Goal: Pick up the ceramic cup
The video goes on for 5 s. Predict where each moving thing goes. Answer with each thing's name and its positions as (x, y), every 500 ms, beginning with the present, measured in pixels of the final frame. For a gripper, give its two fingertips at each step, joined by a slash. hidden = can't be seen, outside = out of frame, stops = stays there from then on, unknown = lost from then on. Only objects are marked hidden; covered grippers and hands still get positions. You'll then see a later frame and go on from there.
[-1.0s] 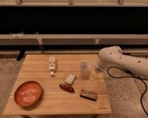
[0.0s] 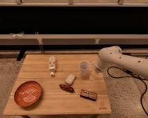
translucent plastic cup: (84, 69) (84, 69) (84, 69) (84, 69) (84, 69) (84, 69) (84, 69) (84, 69) (84, 69) (82, 70) (80, 66)
robot's right gripper: (96, 68)/(91, 81) (96, 68)/(91, 81) (96, 68)/(91, 81) (95, 68)/(91, 81) (88, 68)/(86, 82) (85, 67)/(83, 81) (84, 67)/(82, 82) (82, 69)/(81, 83) (82, 72)/(82, 80) (83, 72)/(83, 73) (81, 70)/(81, 71)

